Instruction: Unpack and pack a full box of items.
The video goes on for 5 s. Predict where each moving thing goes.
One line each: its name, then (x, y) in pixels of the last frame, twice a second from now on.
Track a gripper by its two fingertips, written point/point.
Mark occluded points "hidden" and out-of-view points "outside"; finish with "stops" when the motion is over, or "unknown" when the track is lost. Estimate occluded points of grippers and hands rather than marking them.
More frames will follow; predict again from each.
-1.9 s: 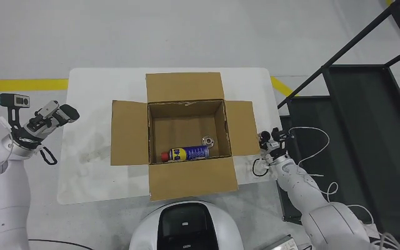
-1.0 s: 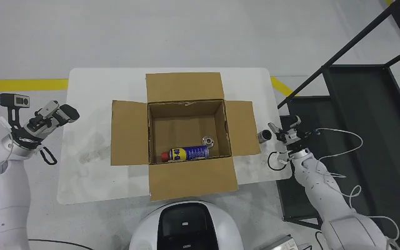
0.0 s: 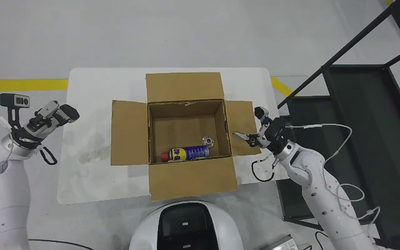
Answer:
robot's right gripper: (232, 136)/(255, 107) (232, 136)/(255, 107) (232, 136)/(255, 107) (232, 136)/(255, 107) (220, 138)/(243, 106) (205, 149)/(222, 117) (201, 150)/(217, 117) (196, 150)/(210, 118) (196, 149)/(211, 118) (188, 149)/(207, 122) (189, 145)/(206, 128)

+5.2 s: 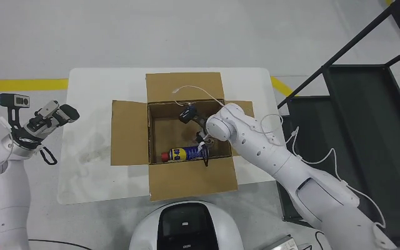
silver metal flanged bearing: (208, 142) (208, 142) (209, 142) (209, 141) (203, 135) (198, 134) (197, 136) (197, 135) (197, 134) (199, 134) (203, 135)
robot's right gripper: (192, 143)/(208, 128) (197, 145)/(211, 131) (201, 146)/(214, 133) (208, 141)/(209, 141) (201, 134)/(202, 133) (192, 138)/(202, 129) (192, 139)/(201, 131) (193, 141)/(202, 133) (196, 135)/(197, 134) (196, 136)/(197, 135) (202, 138)/(203, 137)

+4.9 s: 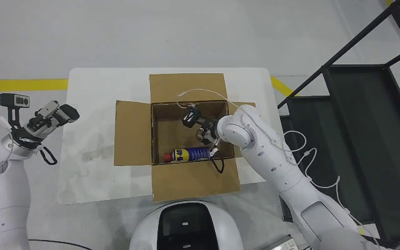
silver metal flanged bearing: (202, 135) (205, 135) (206, 134) (206, 134) (206, 134) (208, 134) (226, 141) (250, 151) (271, 159) (265, 159) (266, 152)
robot's right gripper: (201, 137)/(201, 136) (206, 136)/(206, 135) (206, 136)/(206, 135) (206, 136)/(206, 135) (206, 136)/(206, 135) (205, 136)/(206, 135) (228, 138)/(228, 137) (264, 148)/(265, 147) (269, 161)/(270, 160) (261, 160)/(261, 160) (265, 153)/(265, 152)

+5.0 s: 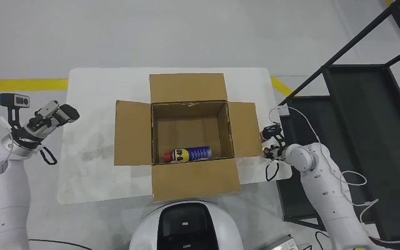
blue WD-40 spray can: (189, 154) (189, 154) (189, 154) (189, 154) (189, 154) (189, 154) (189, 152) (189, 150) (189, 146) (190, 135) (191, 128)
robot's right gripper: (265, 152)/(265, 152) (260, 151)/(273, 148) (269, 145)/(298, 139) (241, 132)/(268, 111) (200, 141)/(215, 110) (189, 150)/(199, 119) (186, 155)/(194, 125) (186, 159)/(194, 130) (185, 156)/(192, 132) (184, 141)/(188, 128) (183, 139)/(186, 124)

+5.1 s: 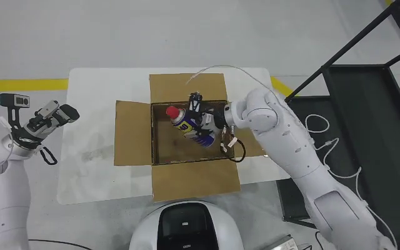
blue WD-40 spray can: (191, 127) (235, 123) (252, 129) (269, 134) (273, 142) (275, 150) (274, 156) (267, 157) (265, 157) stops
robot's right gripper: (185, 136)/(188, 121) (228, 132)/(231, 116) (239, 133)/(242, 118) (259, 134)/(266, 121) (277, 151)/(287, 140) (277, 149)/(288, 138) (264, 160)/(274, 151) (256, 160)/(266, 152) (257, 158)/(267, 150) (253, 167)/(274, 152) (262, 180)/(284, 162)

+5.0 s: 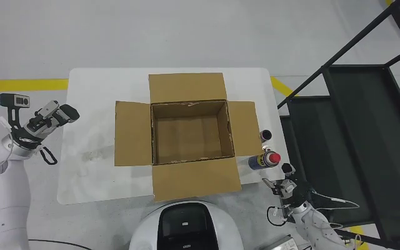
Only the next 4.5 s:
blue WD-40 spray can: (264, 160) (265, 159) (272, 159) (278, 151) (269, 128) (252, 126) (236, 134) (216, 133) (203, 132) (203, 132)
robot's right gripper: (262, 180)/(284, 162) (256, 168)/(279, 153) (257, 161)/(267, 153) (284, 153)/(296, 145) (255, 134)/(269, 121) (239, 133)/(251, 119) (226, 143)/(236, 127) (204, 142)/(208, 124) (203, 143)/(204, 126) (207, 144)/(207, 127)

